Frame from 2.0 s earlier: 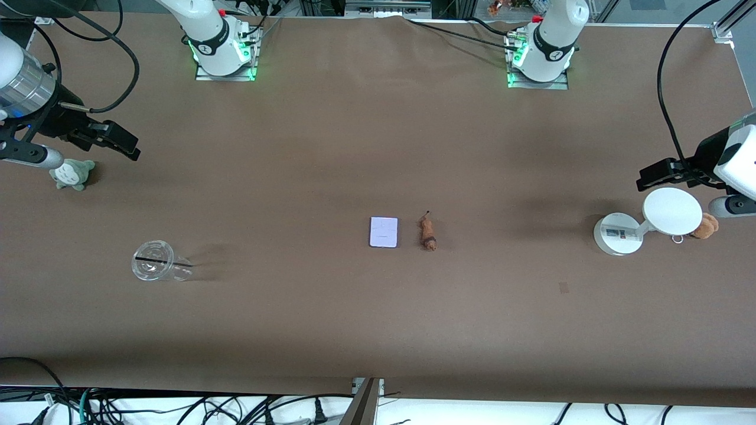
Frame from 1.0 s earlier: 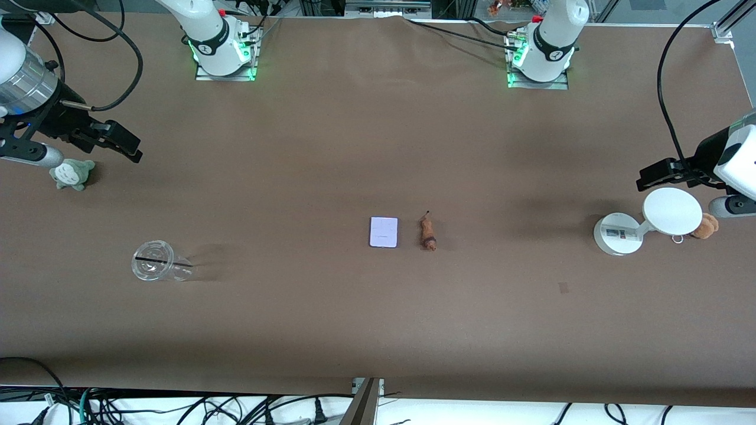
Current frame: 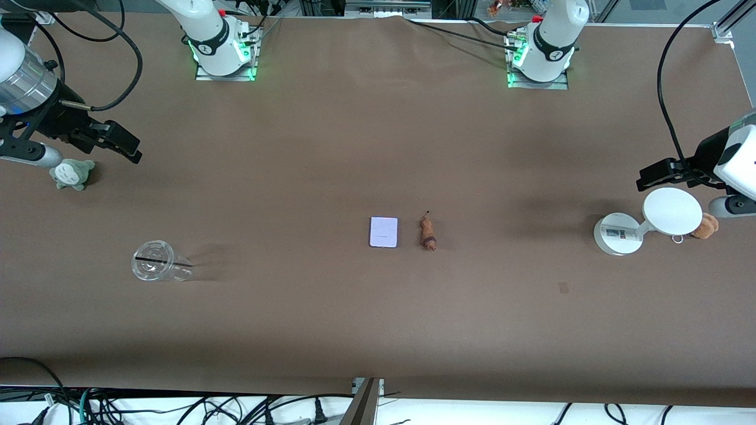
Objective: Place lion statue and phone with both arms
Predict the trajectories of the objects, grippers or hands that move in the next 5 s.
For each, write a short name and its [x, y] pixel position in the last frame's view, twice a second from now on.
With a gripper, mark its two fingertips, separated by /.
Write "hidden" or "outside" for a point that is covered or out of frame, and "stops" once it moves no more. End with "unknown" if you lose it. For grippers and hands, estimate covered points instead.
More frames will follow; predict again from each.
robot's left gripper: [639, 186]/[685, 182] [639, 186]/[685, 182] [634, 190]/[679, 186] [570, 202]/[613, 195] [461, 238]/[498, 233] [422, 240]/[455, 239] [418, 234]/[450, 233] [415, 232]/[444, 230] [424, 233]/[435, 231] [438, 237]/[449, 235] [509, 252]/[522, 251]
robot's right gripper: [94, 150]/[137, 159] [93, 151]/[137, 160] [93, 151]/[137, 160] [117, 163]/[160, 170] [162, 172]/[204, 176] [243, 188]/[282, 186] [304, 218]/[339, 218] [320, 216]/[354, 215] [316, 219]/[350, 218] [321, 216]/[355, 216] [355, 218]/[386, 224]

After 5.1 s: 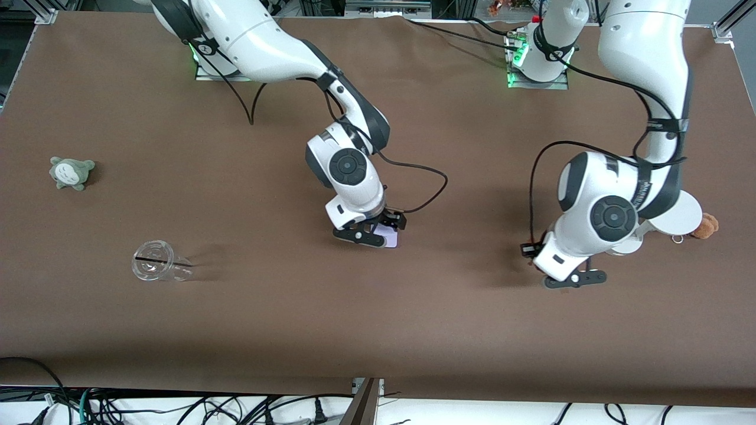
lavender folded phone: [384, 231] [384, 231] [384, 231] [384, 231] [382, 233] [371, 241] [334, 246] [284, 246] [247, 246] [236, 247] [233, 247]
brown lion statue: hidden [576, 256] [581, 250] [584, 243] [583, 238] stops
robot's left gripper: [530, 254]/[542, 253] [566, 254]/[579, 253] [575, 248]/[587, 248] [578, 240]/[590, 239] [574, 235]/[585, 235] [577, 235]/[588, 234] [575, 236]/[590, 235] [565, 233]/[599, 233] [573, 227]/[612, 226] [616, 205]/[663, 202] [659, 185]/[711, 179]
robot's right gripper: [364, 221]/[394, 228] [369, 227]/[398, 232] [370, 227]/[400, 231] [367, 229]/[397, 232] [369, 229]/[396, 232] [361, 235]/[387, 237] [325, 249]/[352, 247] [259, 252]/[286, 246] [237, 245]/[262, 241] [213, 248]/[244, 246] [196, 233]/[230, 232]

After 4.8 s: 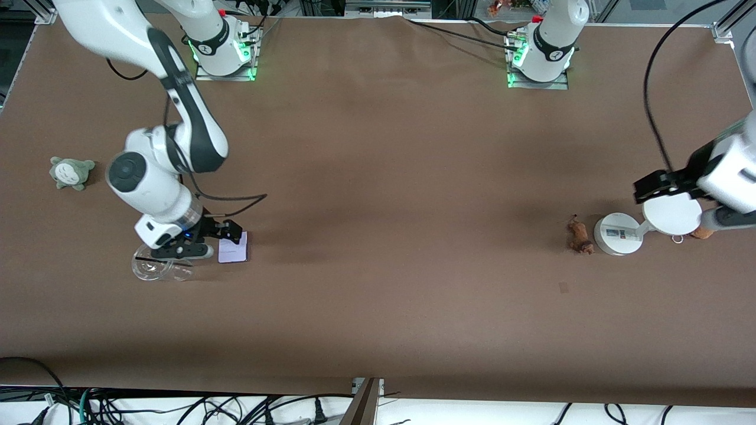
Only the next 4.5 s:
robot's left gripper: [636, 199]/[686, 194] [662, 159]/[714, 152] [645, 161]/[692, 156] [646, 162]/[692, 157] [646, 162]/[692, 157] [645, 162]/[692, 157] [643, 162]/[690, 158] [640, 164]/[687, 159] [645, 164]/[693, 159] [647, 164]/[695, 159]
robot's right gripper: [204, 243]/[236, 241] [170, 206]/[209, 203] [124, 191]/[171, 190] [112, 176]/[161, 178] [111, 162]/[156, 166] stops

